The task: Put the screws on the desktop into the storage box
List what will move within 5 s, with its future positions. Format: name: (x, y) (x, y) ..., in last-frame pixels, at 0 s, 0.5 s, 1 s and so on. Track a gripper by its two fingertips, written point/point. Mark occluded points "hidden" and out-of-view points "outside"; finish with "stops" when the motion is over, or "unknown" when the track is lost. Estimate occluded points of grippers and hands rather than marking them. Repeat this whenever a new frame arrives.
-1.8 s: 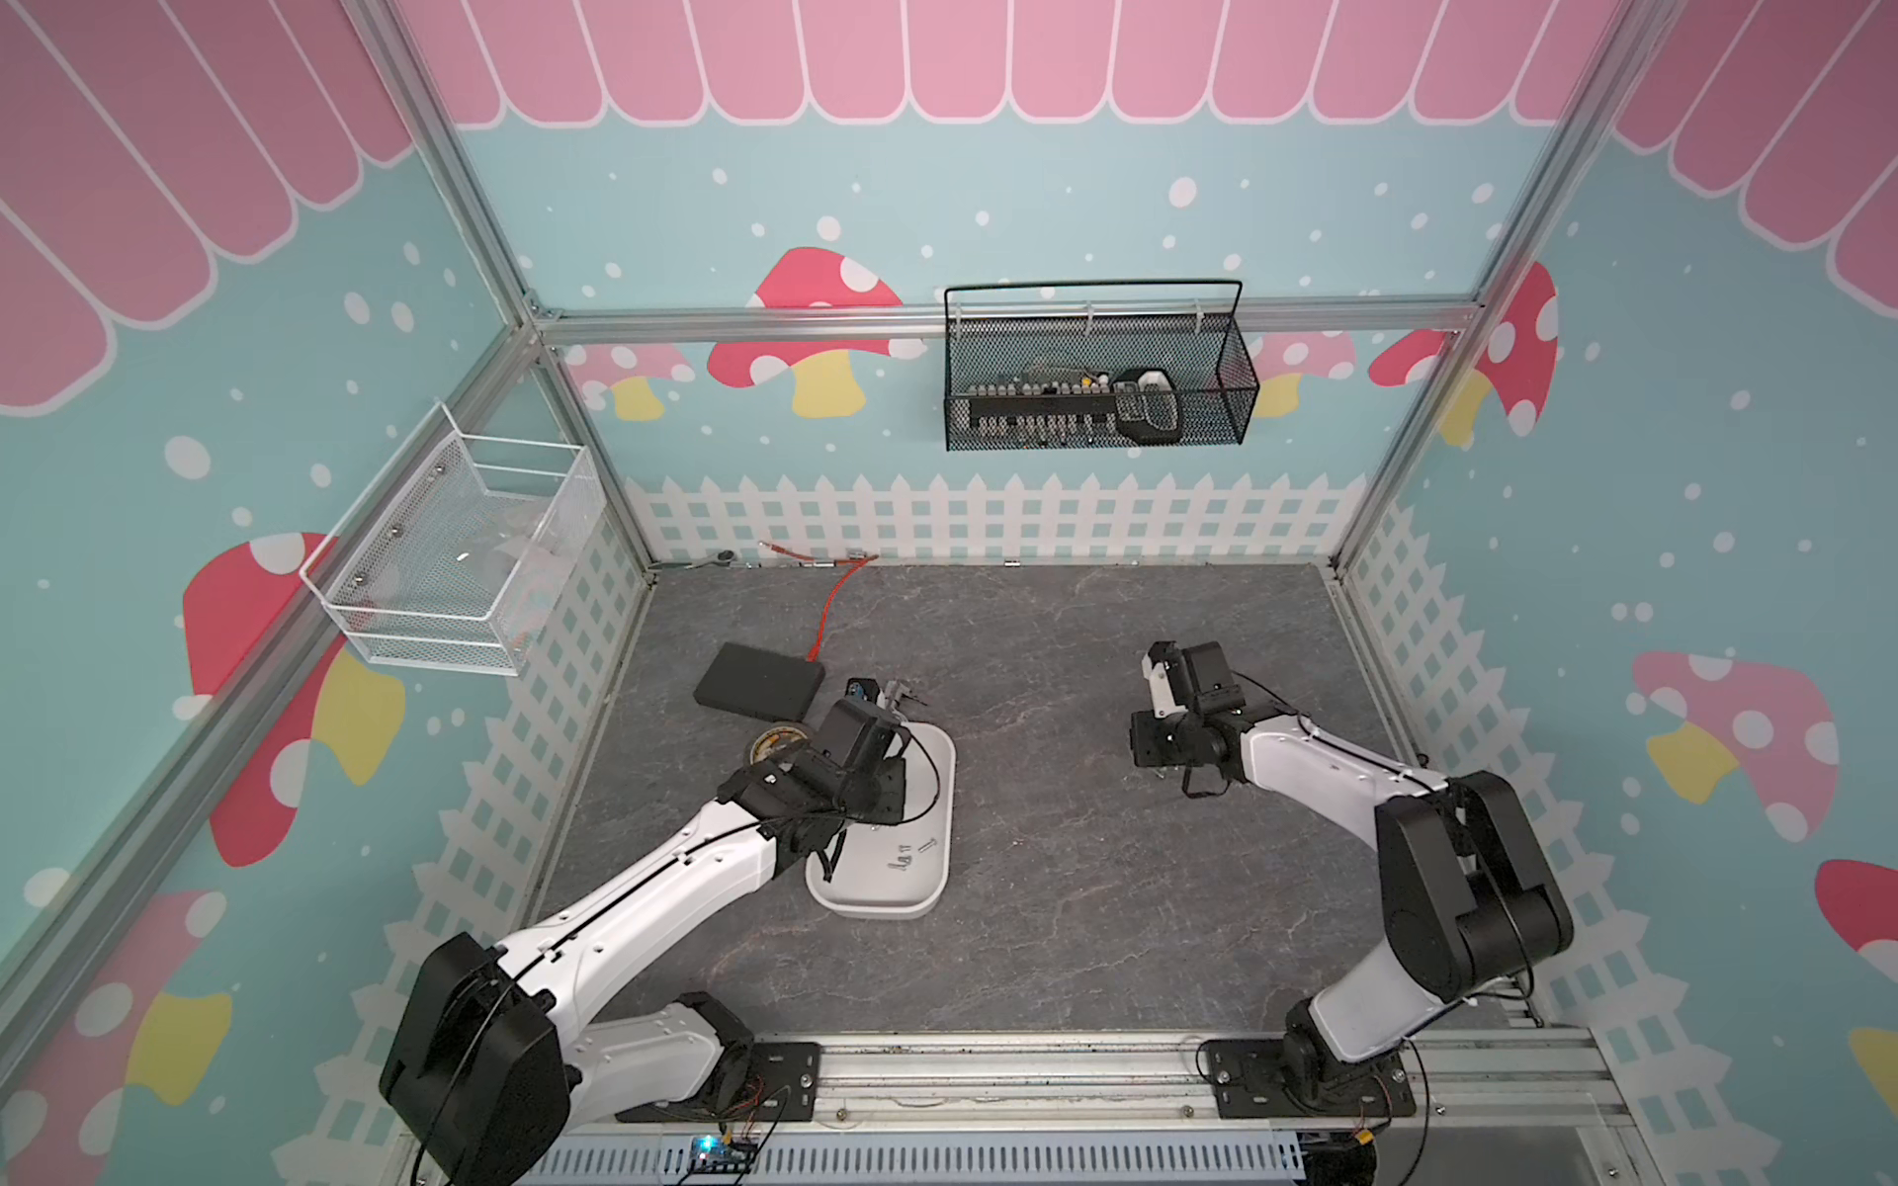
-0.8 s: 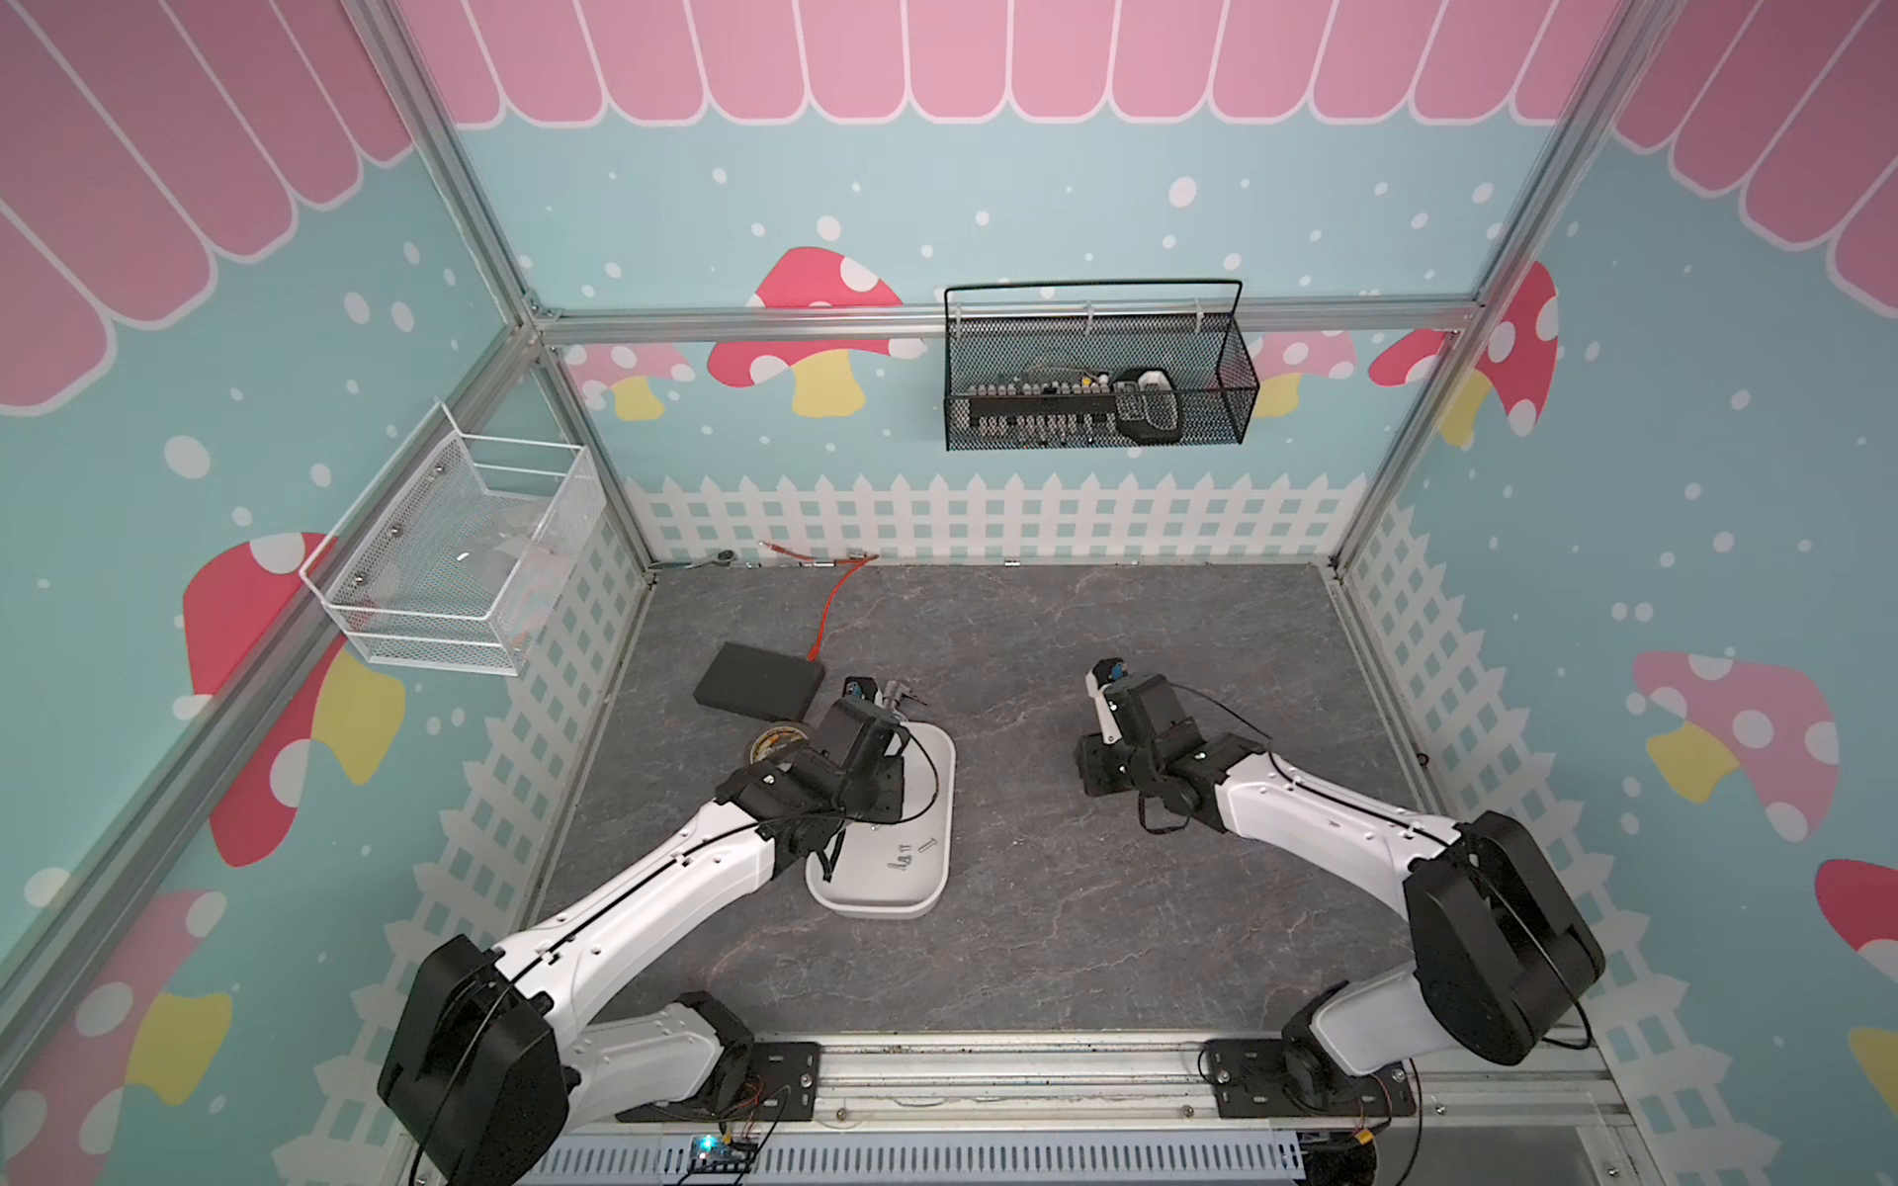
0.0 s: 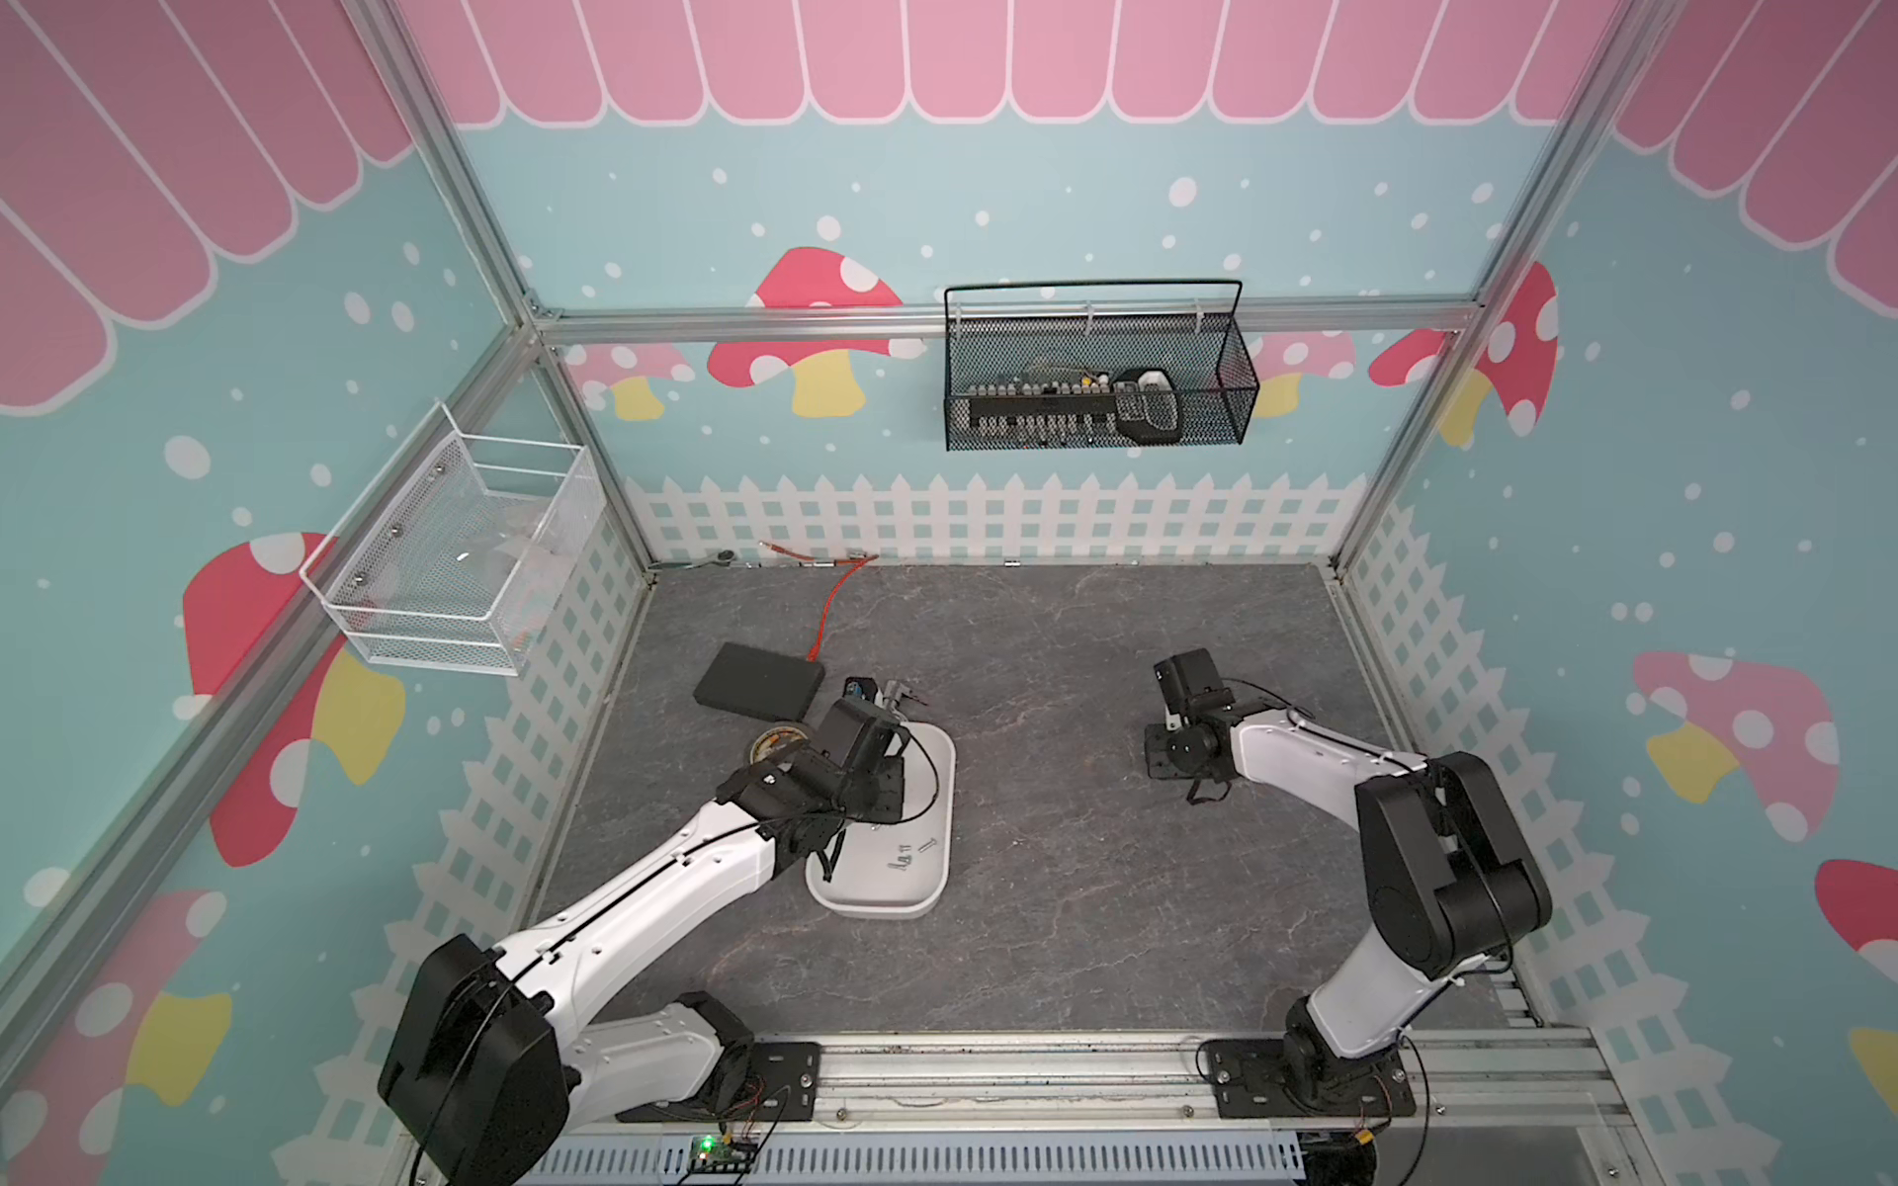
small silver screw: (1148, 771) (1148, 771) (1148, 771) (1149, 773) (1154, 777) (1158, 781) (1149, 774) (1035, 791) hidden hidden hidden
left gripper: (884, 818)/(896, 812) (884, 818)/(896, 812) (885, 818)/(897, 812) (887, 818)/(899, 812) (887, 818)/(899, 812) (887, 818)/(899, 812) (887, 818)/(899, 812) (883, 818)/(895, 812) (925, 819)/(937, 811) (999, 820)/(1011, 808) (1091, 821)/(1103, 807)
right gripper: (1151, 774)/(1151, 762) (1151, 776)/(1151, 766) (1151, 777)/(1151, 769) (1152, 778)/(1152, 772) (1155, 781)/(1155, 775) (1158, 784)/(1158, 779) (1149, 777)/(1149, 771) (1037, 794)/(1037, 788) (1029, 804)/(1030, 795) (1133, 796)/(1135, 782) (1221, 796)/(1225, 778)

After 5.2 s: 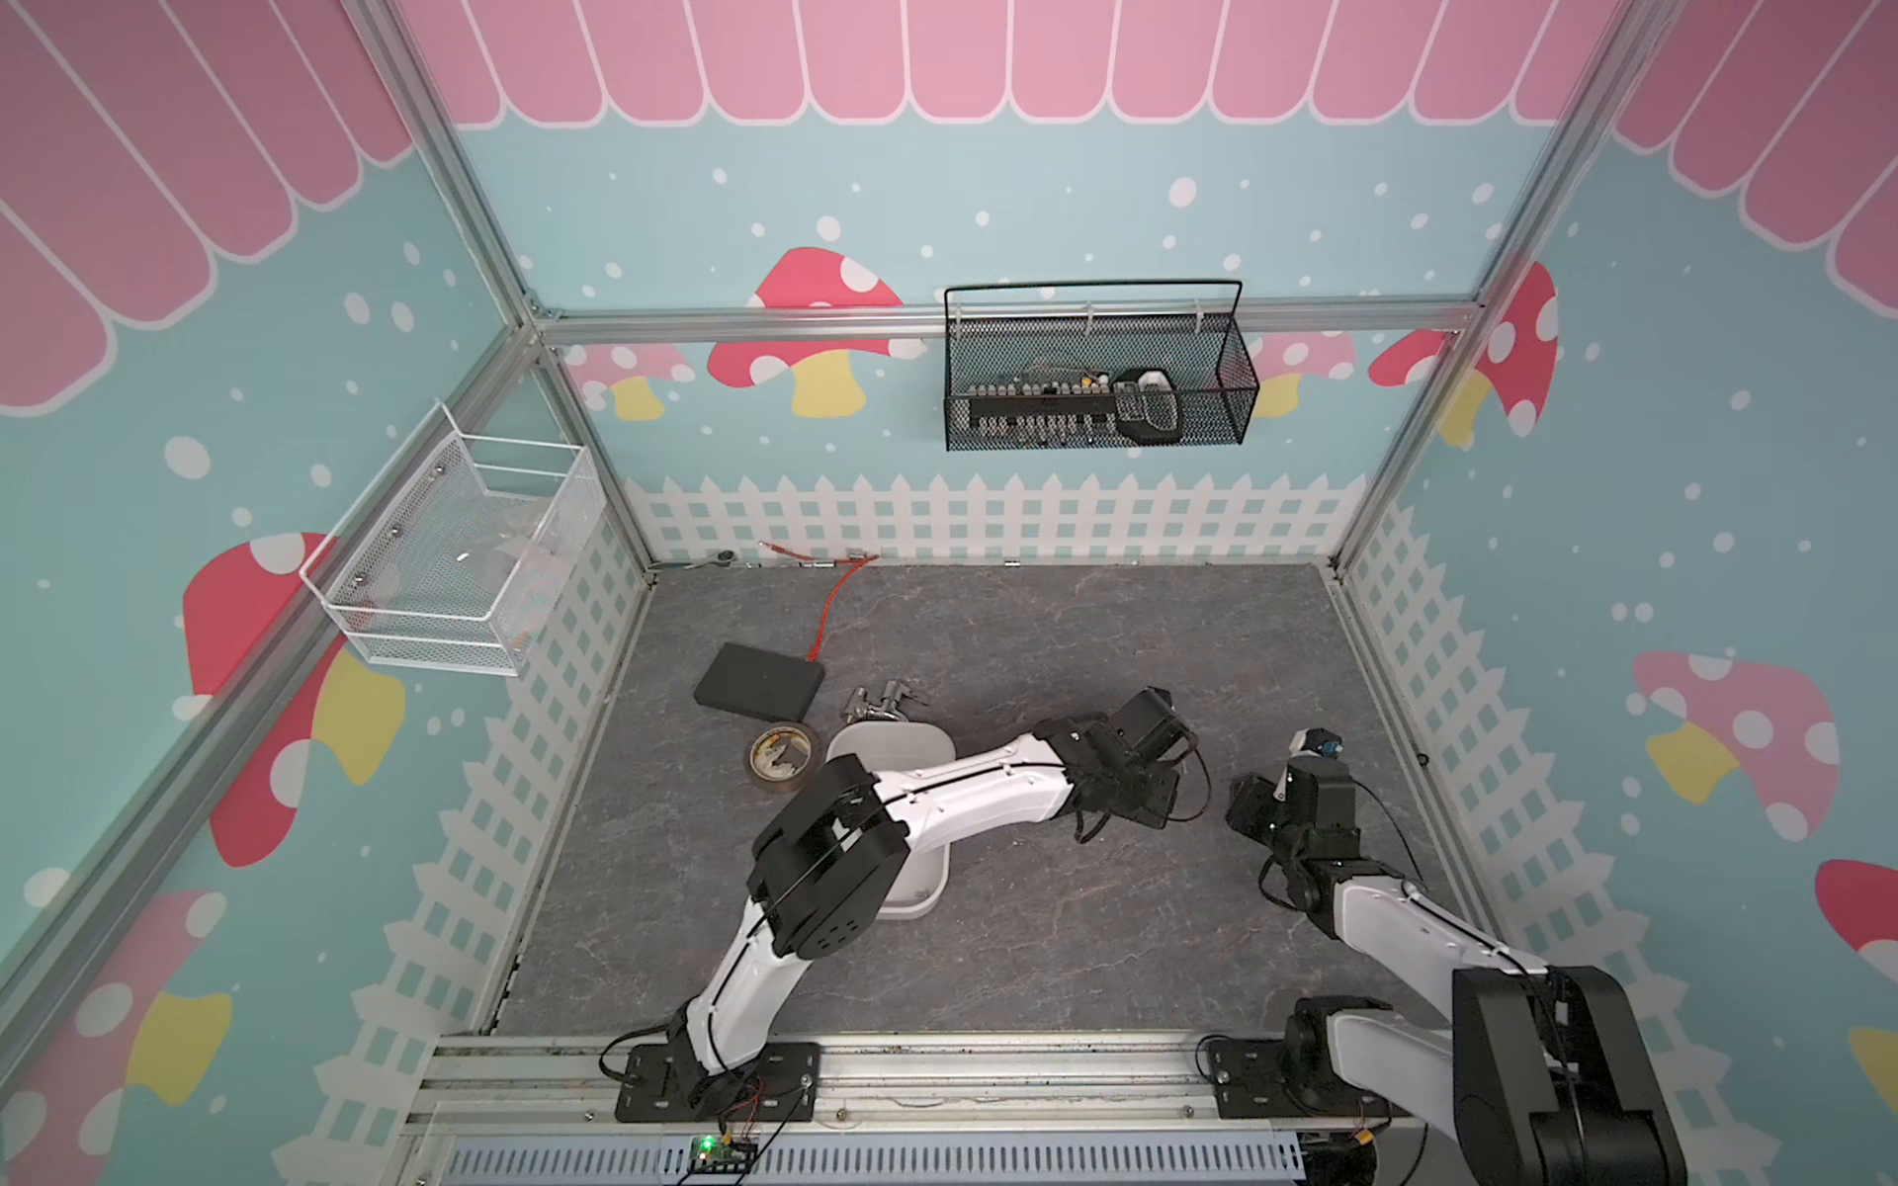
left gripper: (1157, 821)/(1168, 809) (1175, 804)/(1187, 794) (1169, 796)/(1181, 788) (1166, 790)/(1178, 783) (1163, 783)/(1174, 777) (1161, 784)/(1173, 778) (1153, 787)/(1165, 781) (1153, 783)/(1165, 777) (1160, 800)/(1172, 794) stops

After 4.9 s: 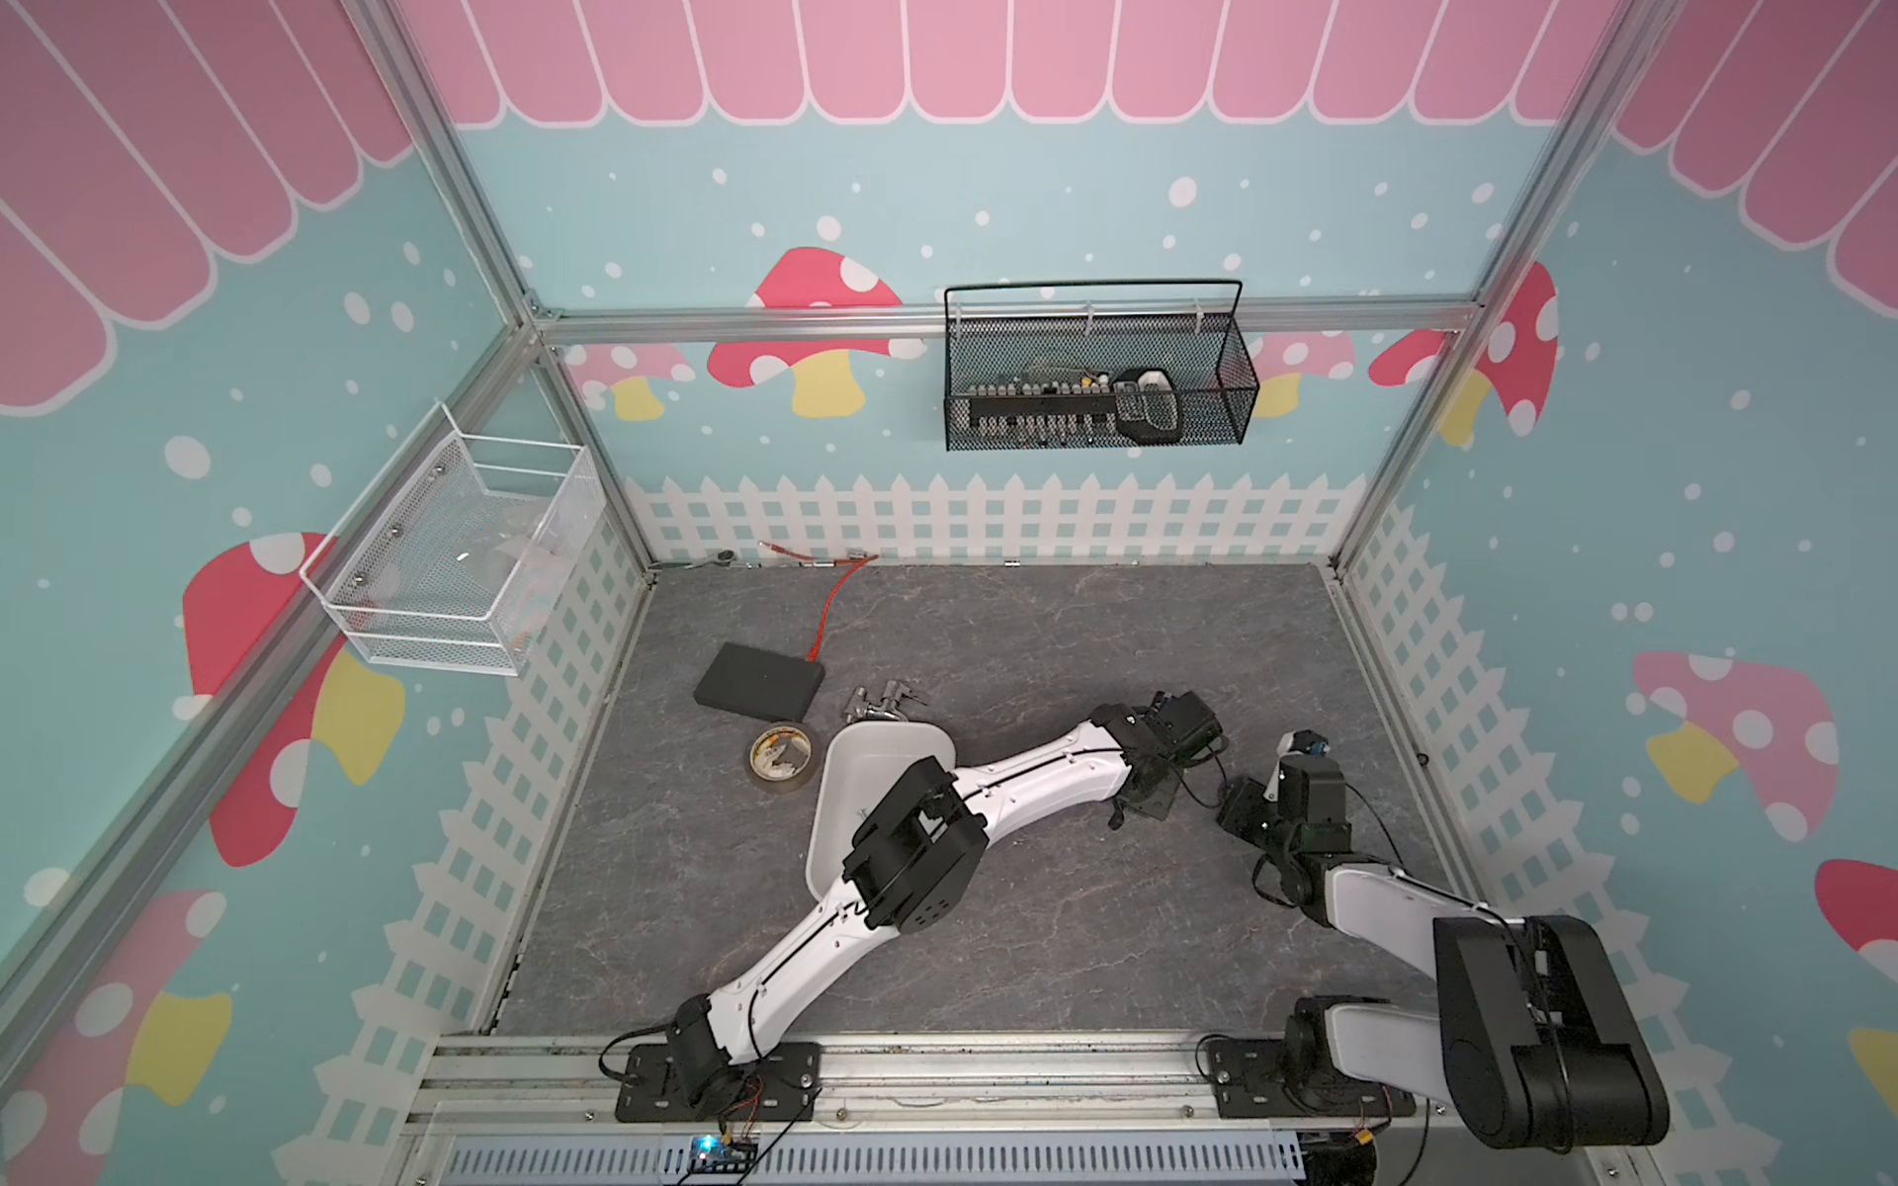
left gripper: (1151, 806)/(1159, 801) (1149, 806)/(1155, 804) (1145, 806)/(1151, 804) (1124, 792)/(1130, 789) (916, 798)/(922, 795) (897, 812)/(902, 809) (883, 820)/(894, 812) stops
right gripper: (1219, 815)/(1225, 798) (1219, 815)/(1225, 798) (1219, 815)/(1225, 798) (1219, 815)/(1225, 798) (1219, 812)/(1225, 795) (1214, 800)/(1217, 782) (1189, 762)/(1190, 747) (1169, 770)/(1169, 757) stops

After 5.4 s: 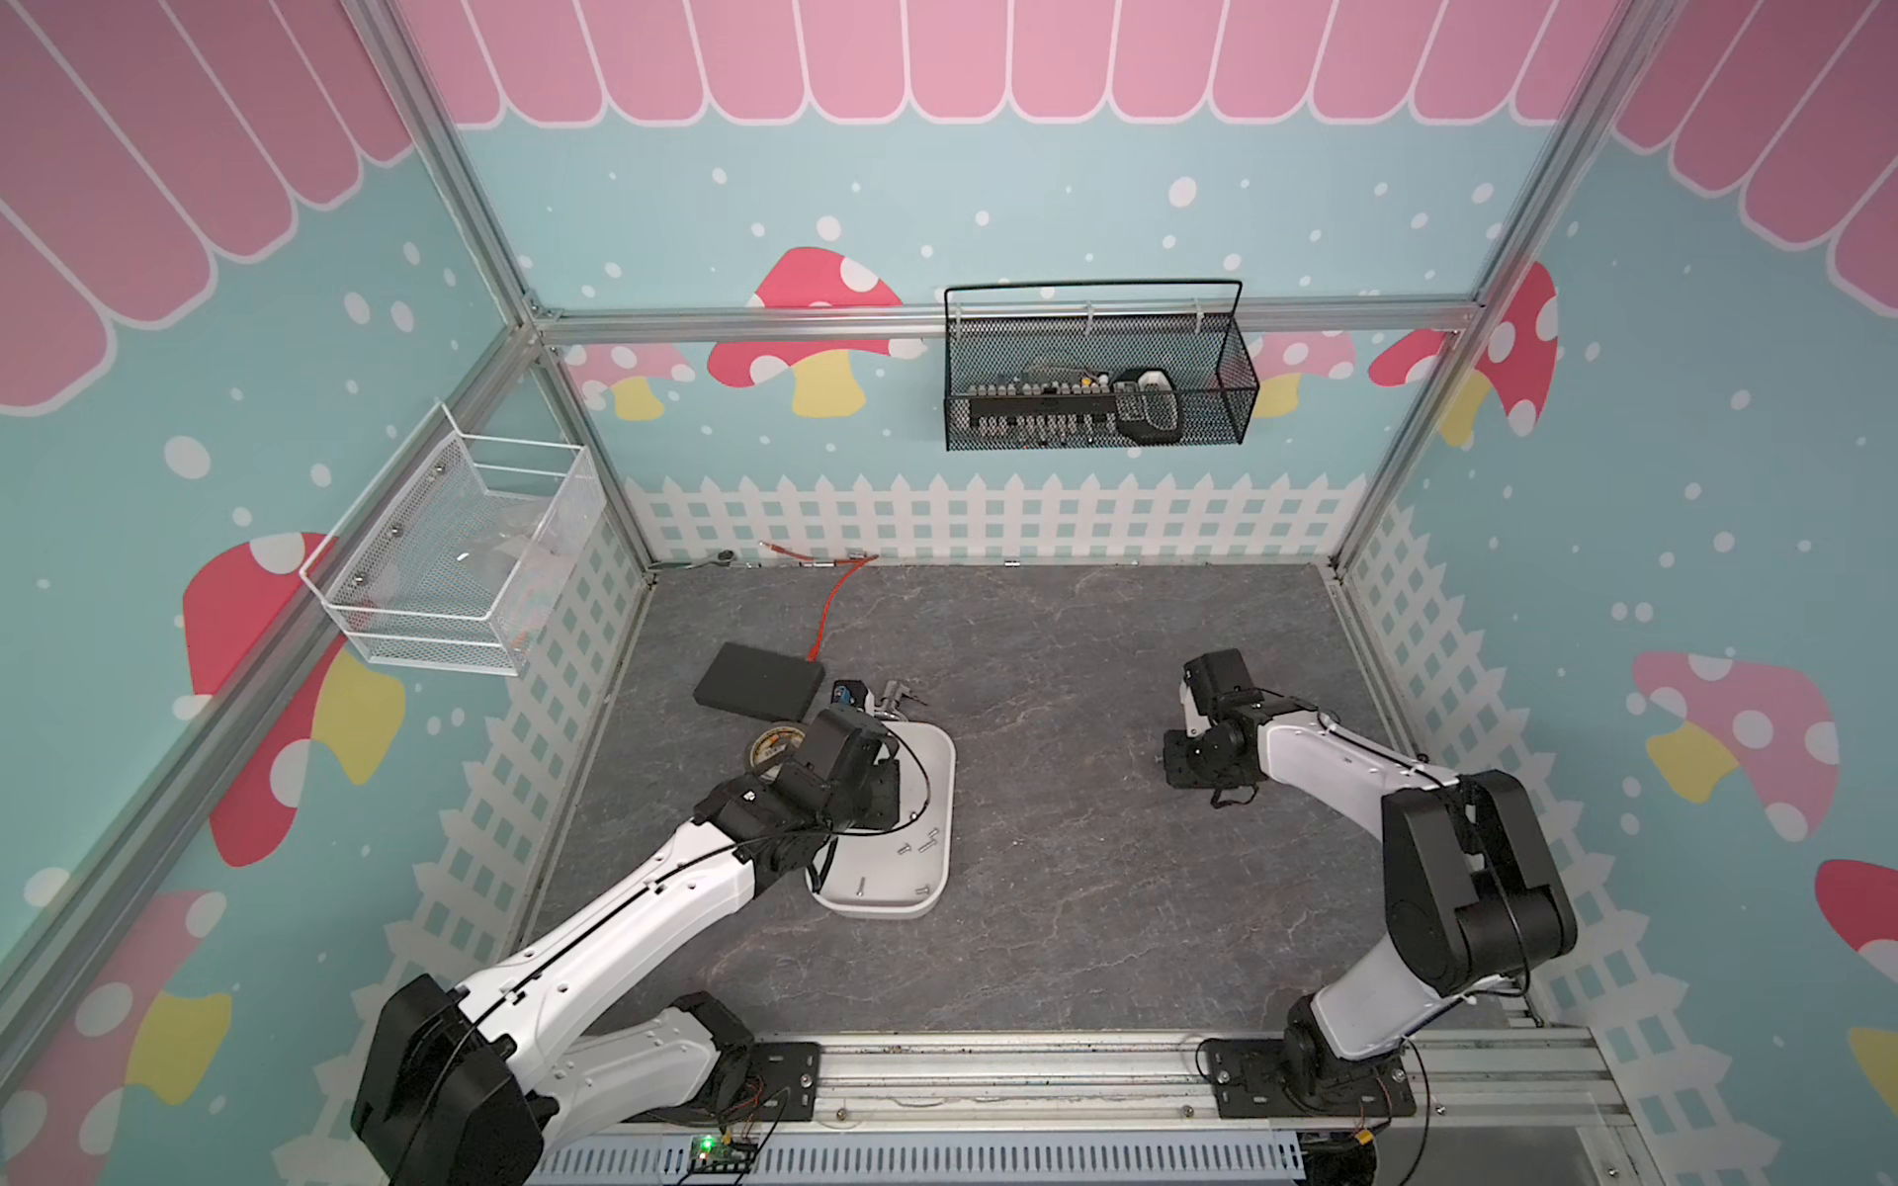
small silver screw: (1163, 777) (1163, 777) (1163, 777) (1150, 776) (1089, 775) (964, 812) (919, 795) hidden hidden hidden hidden
left gripper: (881, 824)/(893, 815) (881, 824)/(893, 815) (881, 824)/(893, 815) (881, 824)/(893, 815) (881, 824)/(893, 815) (881, 824)/(893, 815) (878, 824)/(890, 815) (957, 822)/(969, 810) (1113, 800)/(1125, 788) (1167, 783)/(1179, 773) (1168, 780)/(1180, 771)
right gripper: (1168, 777)/(1168, 765) (1165, 785)/(1165, 777) (1162, 783)/(1162, 777) (1148, 782)/(1148, 776) (1088, 778)/(1088, 772) (964, 815)/(964, 809) (922, 798)/(919, 792) (1145, 800)/(1144, 784) (1211, 820)/(1215, 802) stops

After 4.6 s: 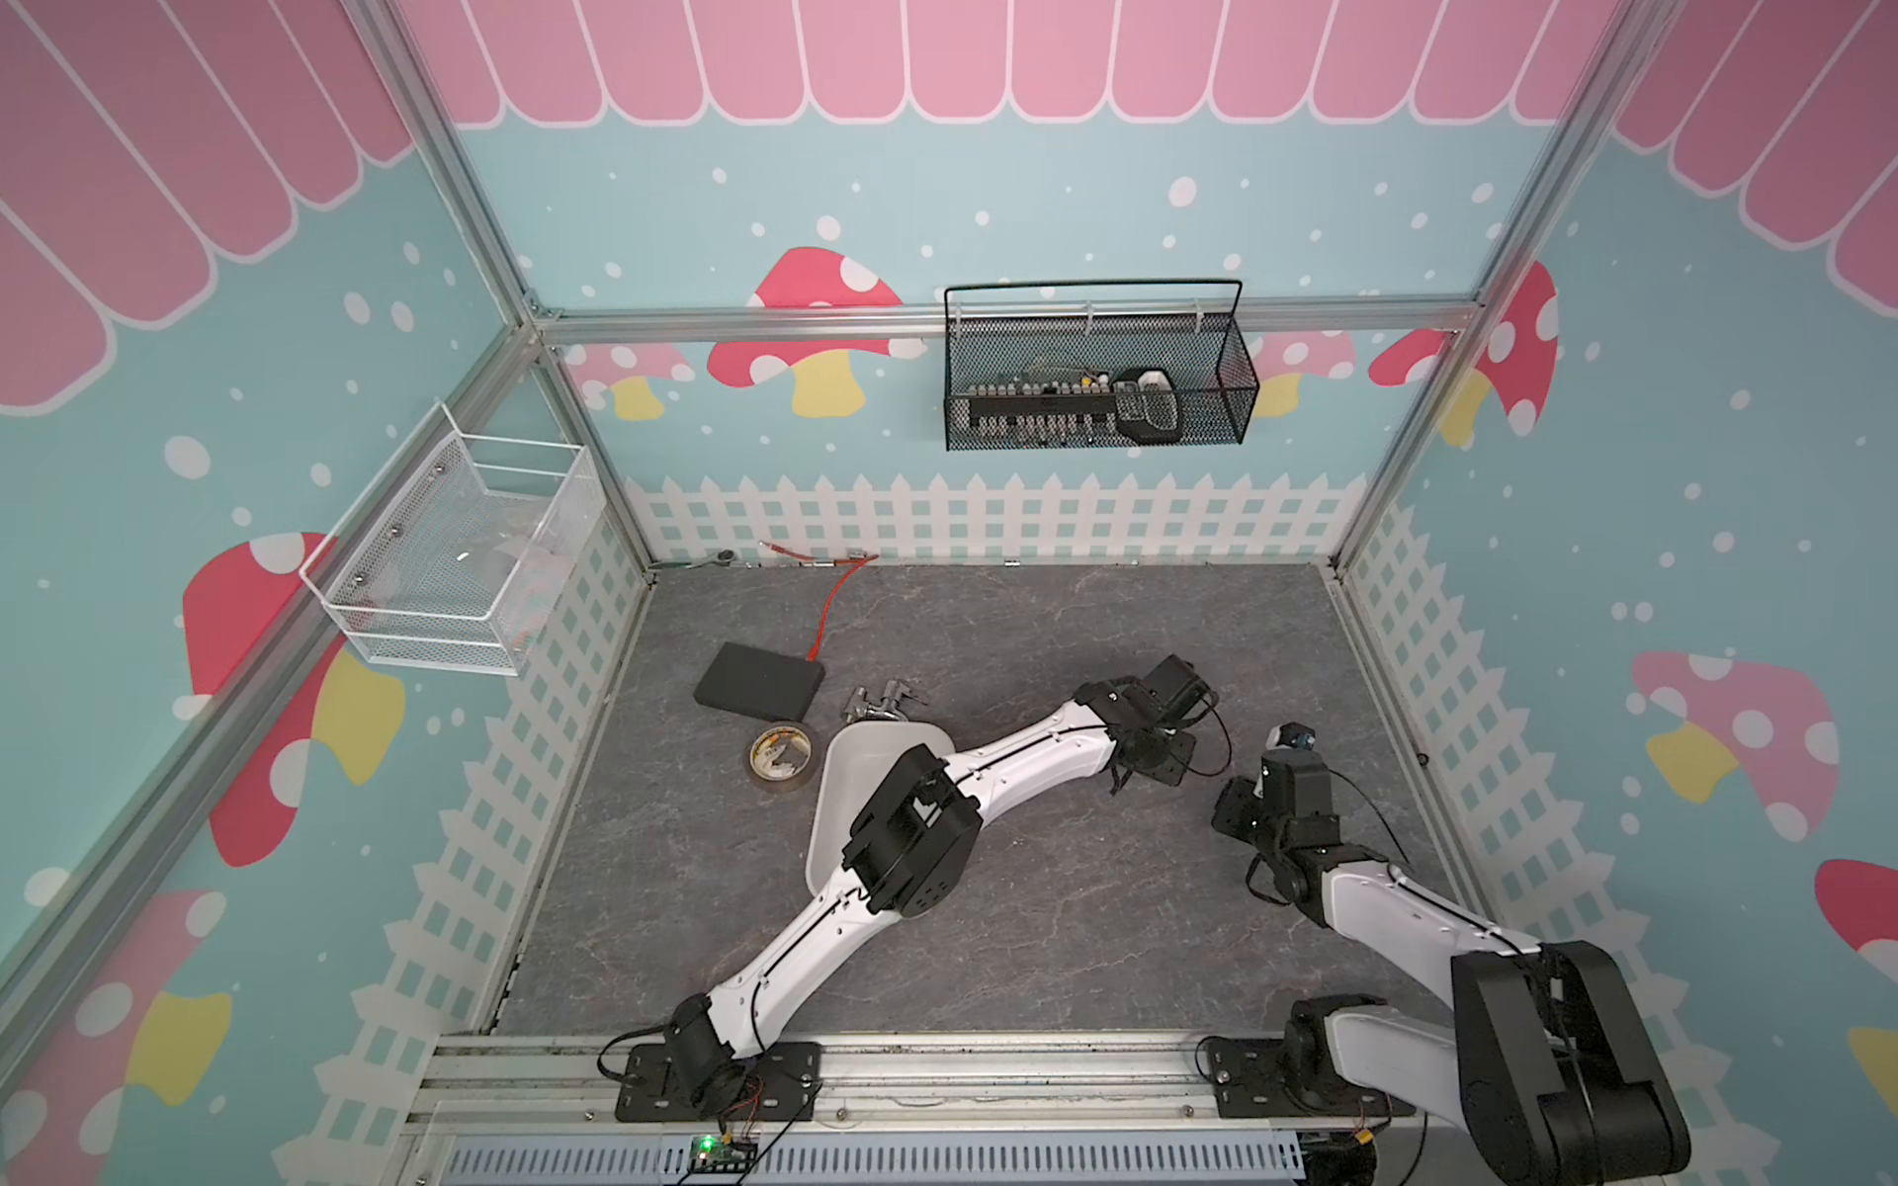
left gripper: (1171, 780)/(1183, 771) (1167, 780)/(1179, 771) (1169, 778)/(1179, 771) (1169, 777)/(1177, 772) (1164, 777)/(1171, 773) (1110, 782)/(1117, 778) (1023, 791)/(1031, 785) (936, 800)/(945, 792) (870, 800)/(883, 787) (816, 794)/(837, 773) (770, 813)/(799, 788)
right gripper: (1213, 821)/(1219, 804) (1211, 823)/(1217, 806) (1210, 824)/(1216, 806) (1210, 824)/(1216, 806) (1210, 824)/(1216, 806) (1209, 824)/(1215, 806) (1208, 824)/(1214, 806) (1207, 824)/(1213, 806) (1216, 806)/(1225, 786) (1231, 774)/(1246, 752) (1240, 769)/(1274, 753)

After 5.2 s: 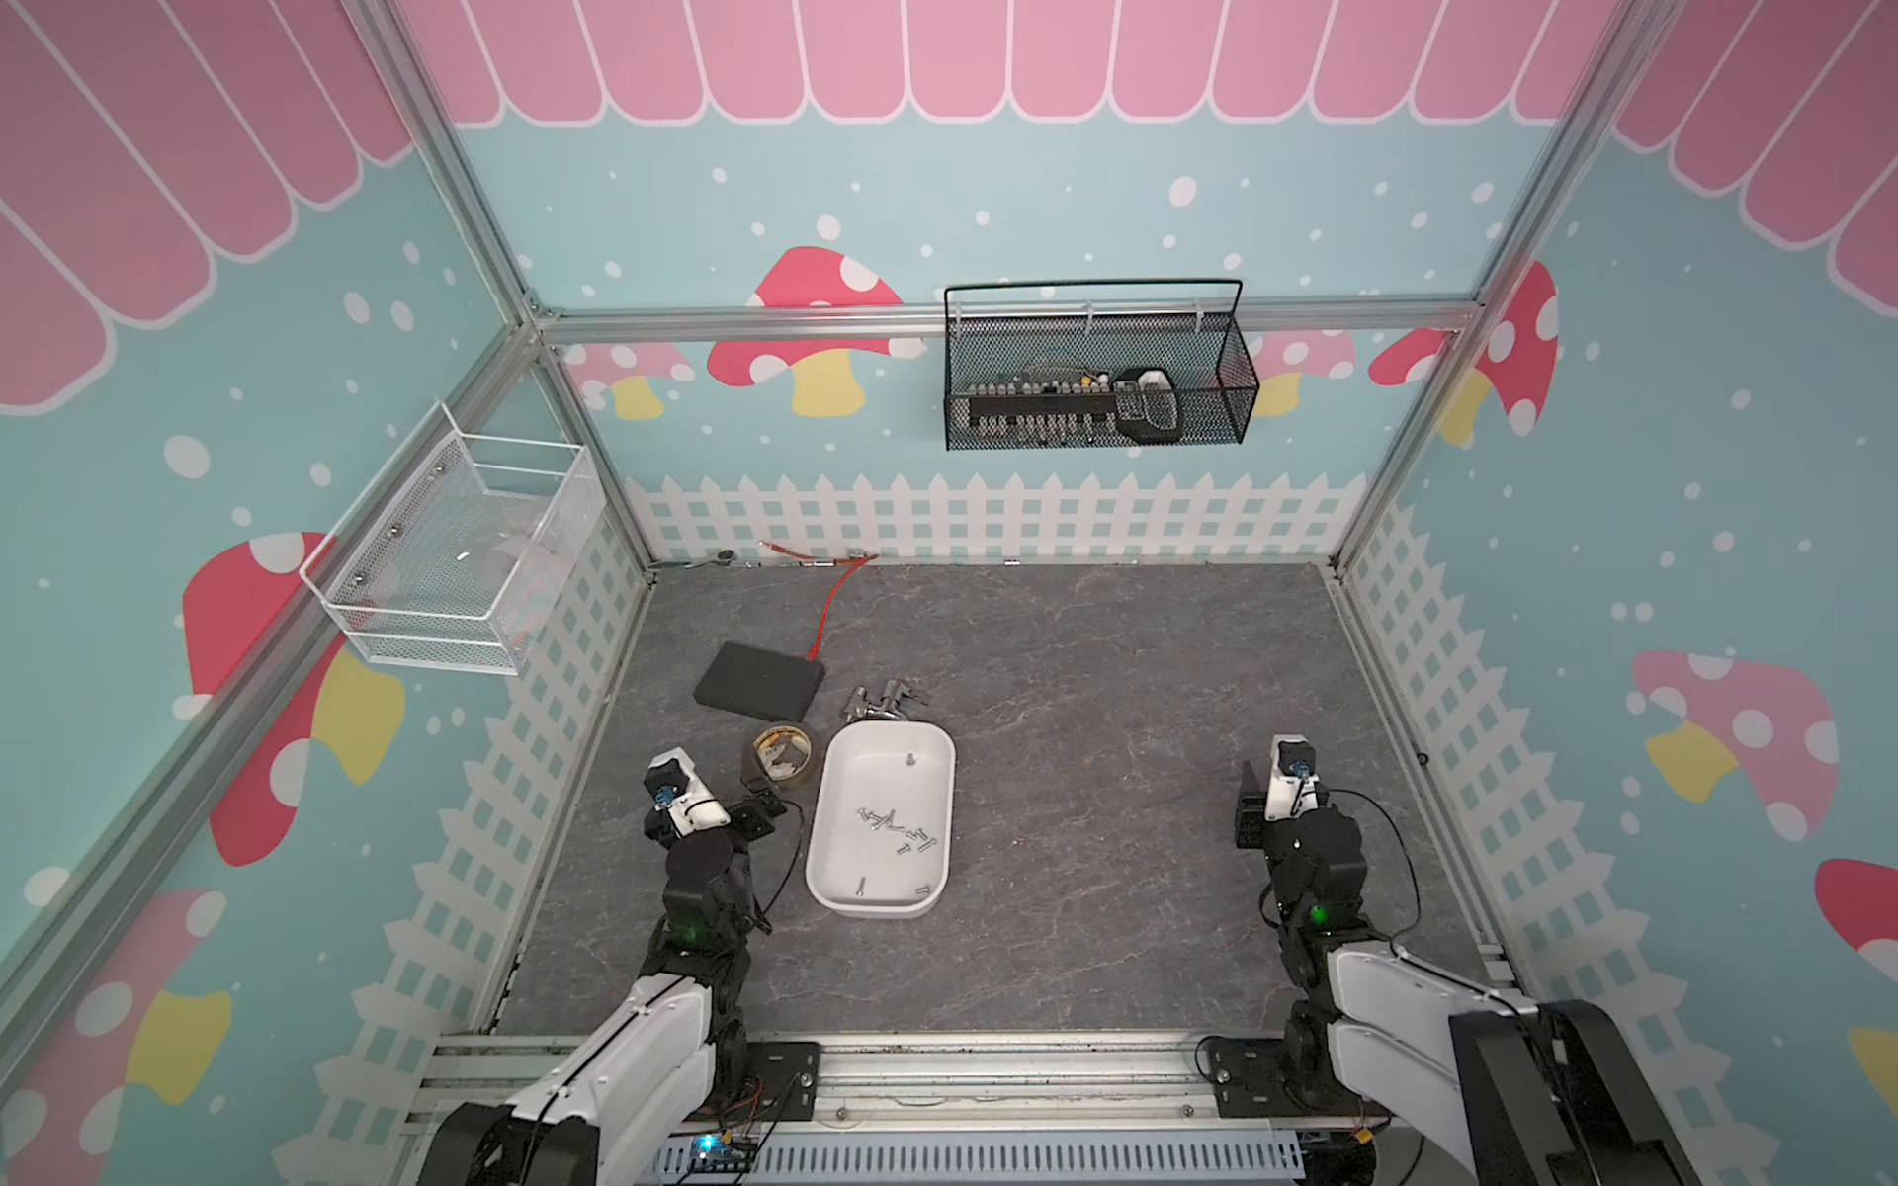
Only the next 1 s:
left gripper: (753, 827)/(786, 801) (747, 809)/(786, 795) (801, 801)/(836, 783)
right gripper: (1243, 774)/(1287, 762) (1234, 738)/(1302, 735) (1216, 723)/(1323, 720)

